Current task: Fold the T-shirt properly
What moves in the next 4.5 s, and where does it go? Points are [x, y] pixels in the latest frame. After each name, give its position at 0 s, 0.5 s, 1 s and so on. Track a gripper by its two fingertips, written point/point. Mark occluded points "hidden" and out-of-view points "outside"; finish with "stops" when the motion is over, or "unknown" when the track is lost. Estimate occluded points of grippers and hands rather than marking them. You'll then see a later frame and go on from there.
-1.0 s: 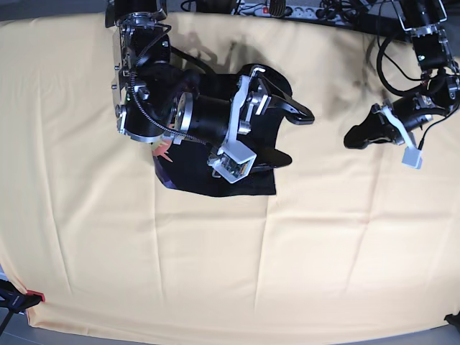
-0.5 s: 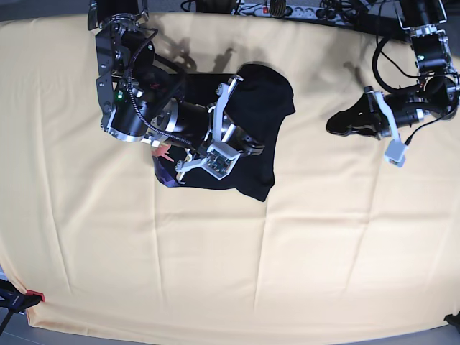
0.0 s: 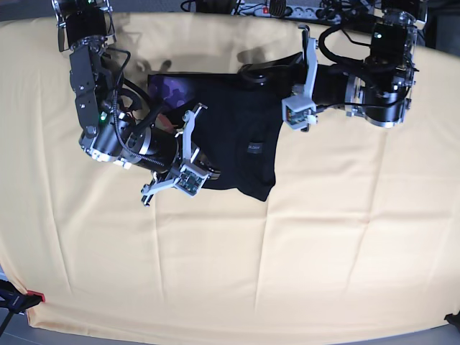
black printed T-shirt: [218, 132] [216, 129] [215, 135] [214, 144] [214, 149] stops
robot's left gripper: [240, 72]/[240, 71] [232, 76]/[232, 76] [244, 124]/[244, 124] [248, 182]/[248, 182] [267, 183]/[267, 183] [310, 128]/[310, 128] outside outside outside outside
robot's right gripper: [222, 173]/[222, 174] [191, 190]/[190, 191] [180, 154]/[180, 155] [191, 118]/[190, 119] [160, 173]/[159, 174] [90, 99]/[89, 99] [77, 14]/[76, 14] outside outside outside

